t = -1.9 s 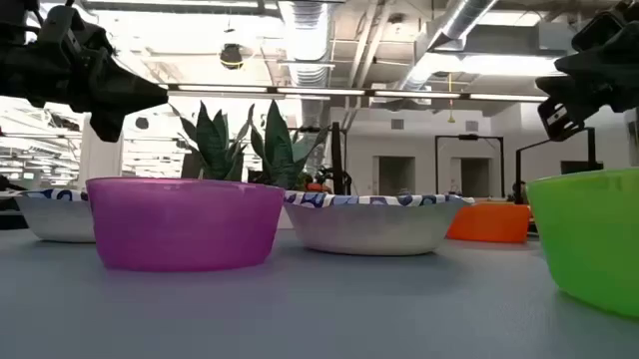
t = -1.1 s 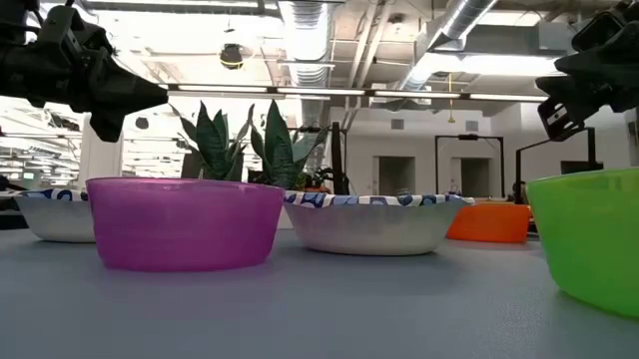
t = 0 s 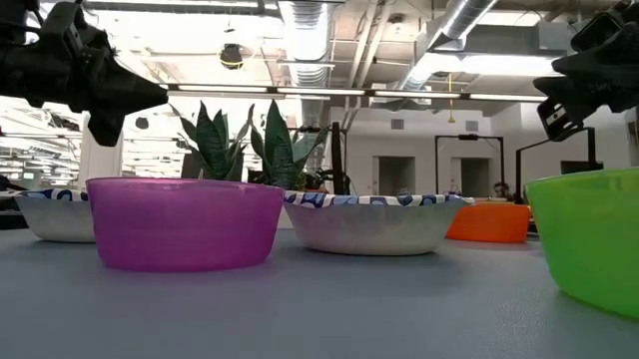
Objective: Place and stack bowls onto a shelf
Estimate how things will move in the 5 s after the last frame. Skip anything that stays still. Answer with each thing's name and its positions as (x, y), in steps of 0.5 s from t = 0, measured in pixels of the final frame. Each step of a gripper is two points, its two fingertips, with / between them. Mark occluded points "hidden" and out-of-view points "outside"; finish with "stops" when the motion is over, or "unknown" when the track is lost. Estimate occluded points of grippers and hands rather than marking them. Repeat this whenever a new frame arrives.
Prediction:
robot's right gripper: (553, 76)/(535, 93) (546, 66)/(532, 87) (545, 65)/(533, 88) outside/(525, 22) outside (545, 69)/(543, 81) (582, 130)/(571, 133) (594, 173)/(584, 176) (591, 204)/(597, 202) (600, 212)/(615, 208) (617, 211)/(622, 210)

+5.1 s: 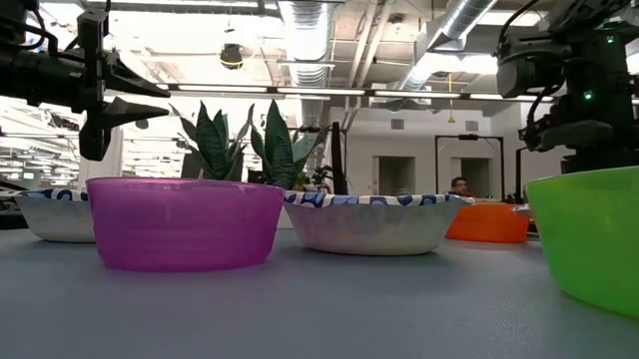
blue-patterned paper bowl: (605, 229) (600, 204) (559, 137) (484, 146) (488, 166) (496, 180) (502, 193) stops
robot's right gripper: (618, 211)/(620, 210) (611, 194)/(611, 194) (568, 121)/(568, 121) (499, 132)/(499, 132) (525, 147)/(525, 147) (535, 157)/(539, 156) (523, 157)/(542, 153) (513, 121)/(527, 129) (635, 94)/(613, 111) outside outside

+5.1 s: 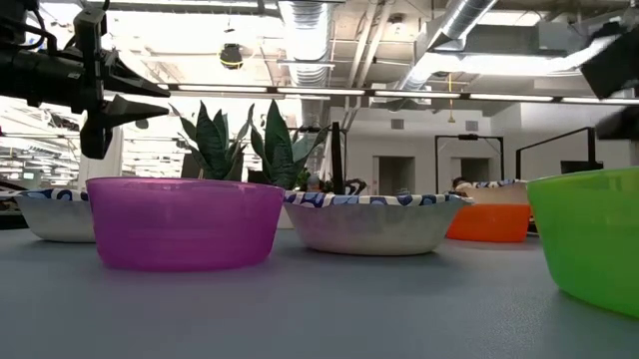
blue-patterned paper bowl: hidden hidden hidden (637, 138) (539, 94) (442, 74) (439, 96) (441, 111) (469, 132) (501, 150) (500, 155)
robot's right gripper: outside outside outside outside (543, 104)/(543, 105) (467, 89)/(467, 89) (472, 101)/(473, 101) (443, 101)/(443, 101) (441, 123)/(441, 123) (473, 144)/(473, 144) (470, 147)/(469, 147)

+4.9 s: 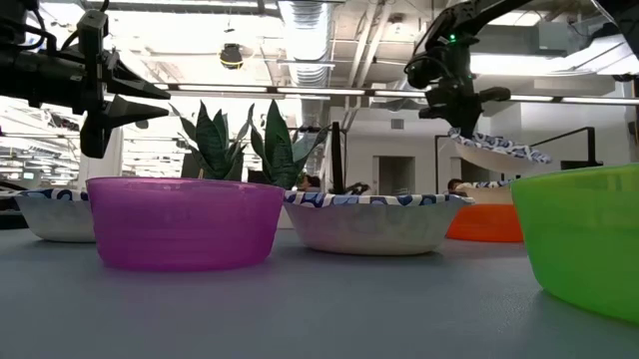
blue-patterned paper bowl: (498, 153) (505, 163) (509, 168) (509, 170) (507, 177) (505, 187) stops
robot's right gripper: (469, 146)/(468, 146) (477, 158)/(476, 158) (480, 167)/(479, 167) (489, 166)/(488, 167) (487, 168)/(483, 169) (465, 164)/(459, 164) (392, 119)/(398, 124) (286, 80)/(296, 92) (237, 120)/(251, 133) (216, 168)/(238, 186) (197, 165)/(221, 183)

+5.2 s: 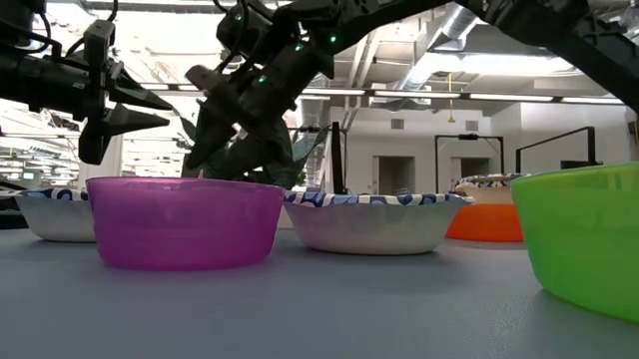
blue-patterned paper bowl: (90, 215) (106, 210) (124, 202) (143, 193) (216, 155) (319, 103) (406, 121) (446, 139) (458, 143) stops
robot's right gripper: (191, 168)/(216, 185) (188, 200)/(213, 214) (203, 210)/(213, 216) (219, 207)/(219, 207) (273, 136)/(273, 136) (354, 81)/(354, 81) (442, 110)/(442, 110) (464, 122)/(464, 122) (477, 125)/(477, 125) (493, 135)/(493, 135) (498, 134)/(498, 134)

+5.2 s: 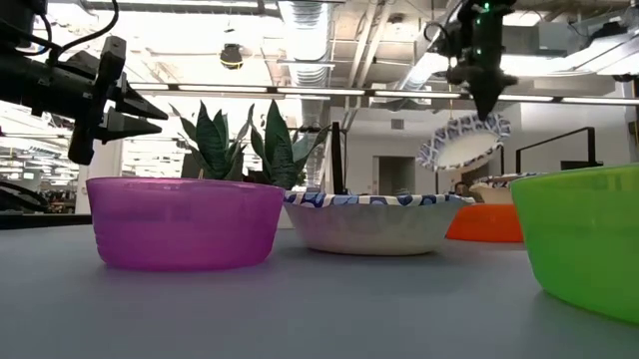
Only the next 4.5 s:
blue-patterned paper bowl: (463, 143) (465, 126) (477, 125) (477, 136) (451, 126) (427, 119) (427, 112) (478, 75) (479, 114) (480, 118)
robot's right gripper: (484, 121)/(484, 121) (464, 95)/(464, 95) (484, 93)/(484, 93) (485, 103)/(485, 102) (468, 97)/(468, 97) (450, 87)/(450, 86) (455, 81)/(456, 81) (516, 54)/(517, 54) (509, 93)/(509, 93) (517, 95)/(517, 95)

